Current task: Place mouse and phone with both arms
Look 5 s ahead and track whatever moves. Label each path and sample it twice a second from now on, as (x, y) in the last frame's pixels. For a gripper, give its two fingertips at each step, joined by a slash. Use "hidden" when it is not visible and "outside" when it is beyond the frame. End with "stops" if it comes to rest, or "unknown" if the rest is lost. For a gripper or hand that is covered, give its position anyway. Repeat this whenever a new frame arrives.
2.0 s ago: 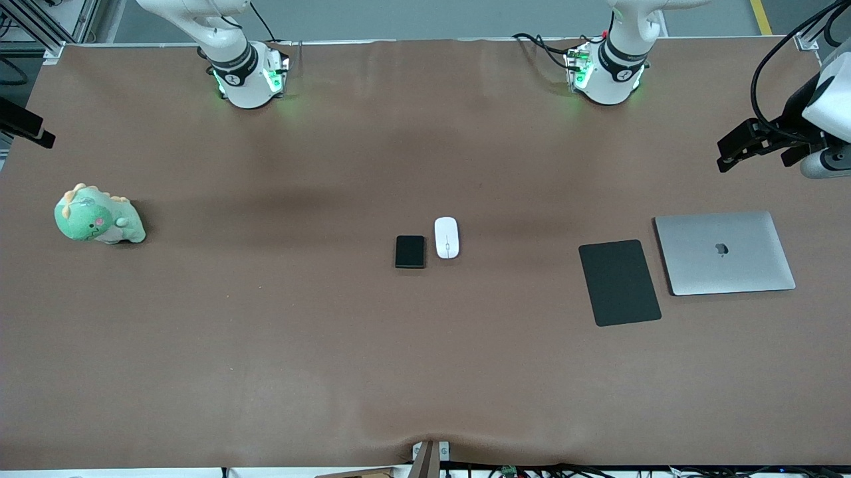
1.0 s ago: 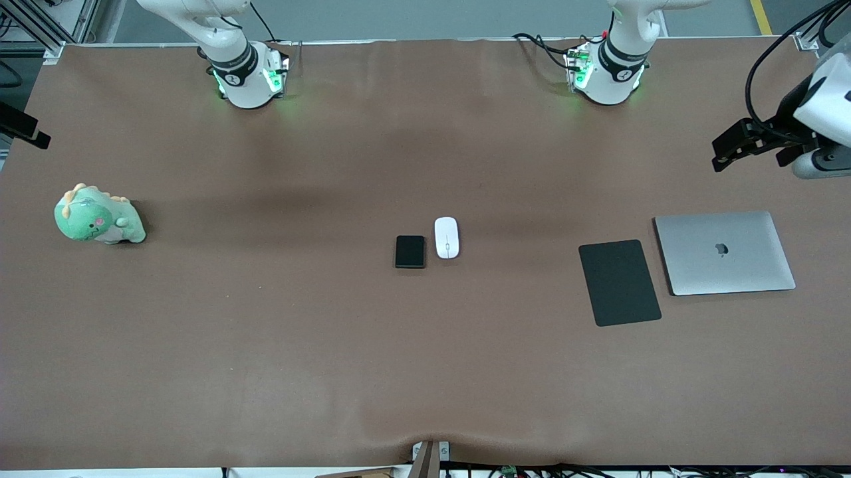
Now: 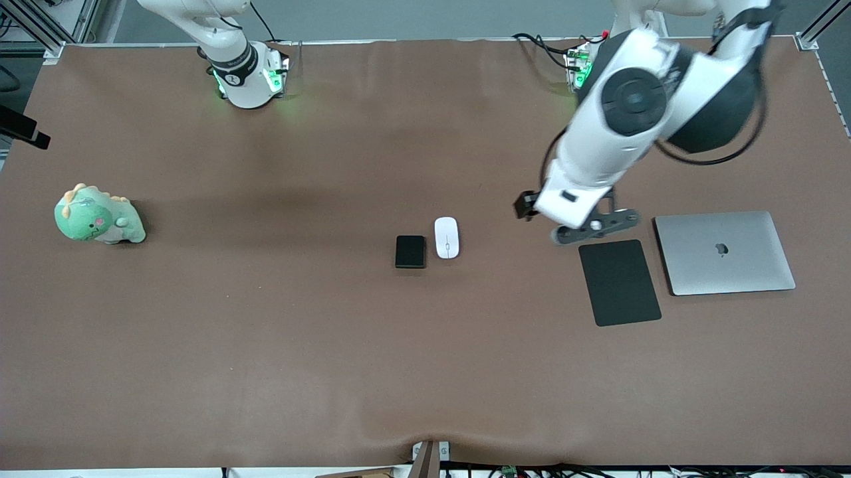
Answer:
white computer mouse: (447, 238) (447, 238) hidden hidden hidden hidden hidden hidden hidden (653, 287) (640, 285)
robot's left gripper: (530, 216)/(576, 205) (468, 233)/(509, 221) (440, 246)/(478, 237) (432, 241)/(467, 236) (430, 238)/(464, 234) (429, 239)/(462, 235) (435, 239)/(459, 235) (471, 257)/(495, 252) (558, 283)/(584, 277) (645, 295)/(670, 288) (632, 292)/(655, 286)
robot's right gripper: outside/(47, 144) (17, 155)/(69, 162) (36, 171)/(85, 177) (63, 190)/(110, 194) (105, 210)/(148, 212) (147, 221)/(189, 222) (198, 225)/(241, 227) (240, 231)/(282, 234) (302, 234)/(342, 239) (345, 246)/(382, 250) (373, 250)/(408, 253)

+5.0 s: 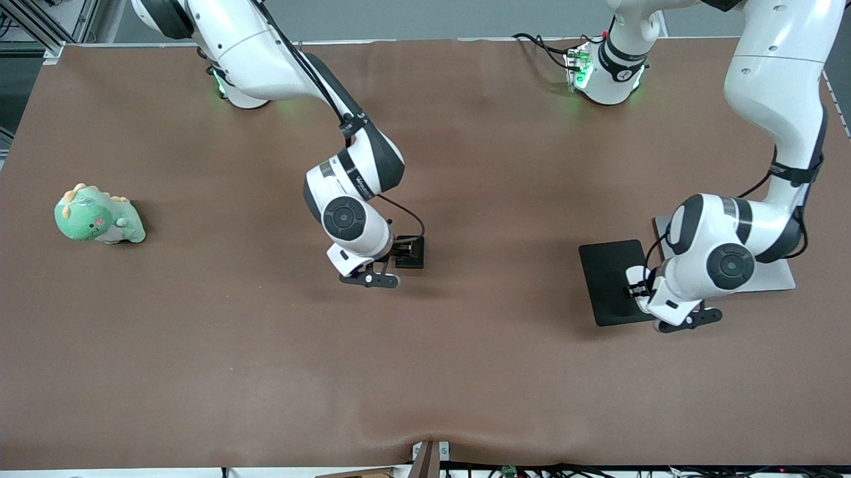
white computer mouse: (640, 285) (625, 284) stops
small black phone: (410, 251) (410, 251) (410, 251) (407, 253) (389, 261) (356, 274) (307, 263) (268, 252) (236, 243) (204, 234) (186, 228)
robot's left gripper: (632, 292)/(655, 286) (618, 290)/(640, 285) (612, 292)/(635, 288) (609, 294)/(641, 289) (643, 303)/(685, 294) (687, 262)/(738, 248) (699, 219)/(753, 205) (707, 190)/(766, 180) (723, 171)/(782, 165) (726, 167)/(786, 162) (735, 167)/(794, 160)
robot's right gripper: (373, 250)/(408, 253) (393, 251)/(426, 255) (396, 247)/(429, 251) (398, 245)/(425, 249) (379, 252)/(407, 257) (346, 261)/(373, 270) (295, 251)/(323, 259) (258, 242)/(285, 248) (219, 236)/(246, 240) (180, 225)/(206, 227) (177, 219)/(202, 221)

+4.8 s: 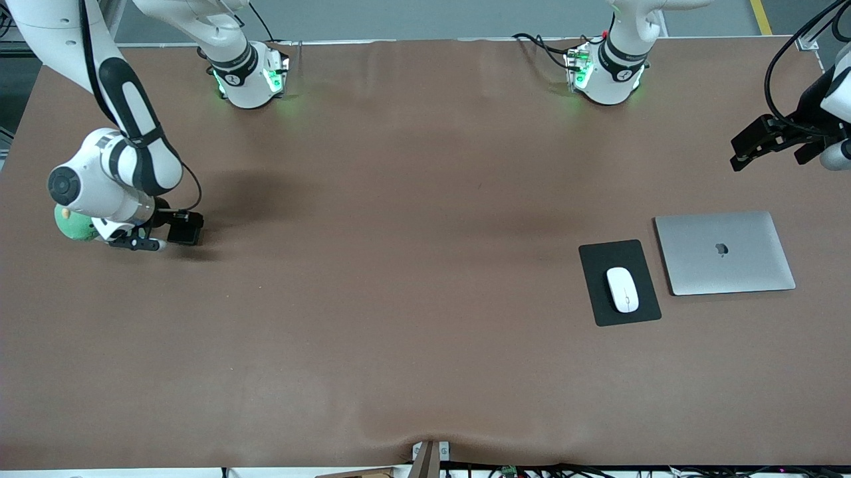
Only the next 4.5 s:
robot's right gripper: (174, 221)/(199, 223) (178, 218)/(204, 220) (168, 228)/(199, 230) (128, 264)/(164, 264) (88, 275)/(130, 273) (27, 269)/(79, 264) outside/(47, 201) outside/(29, 156) outside/(53, 136) outside/(52, 137)

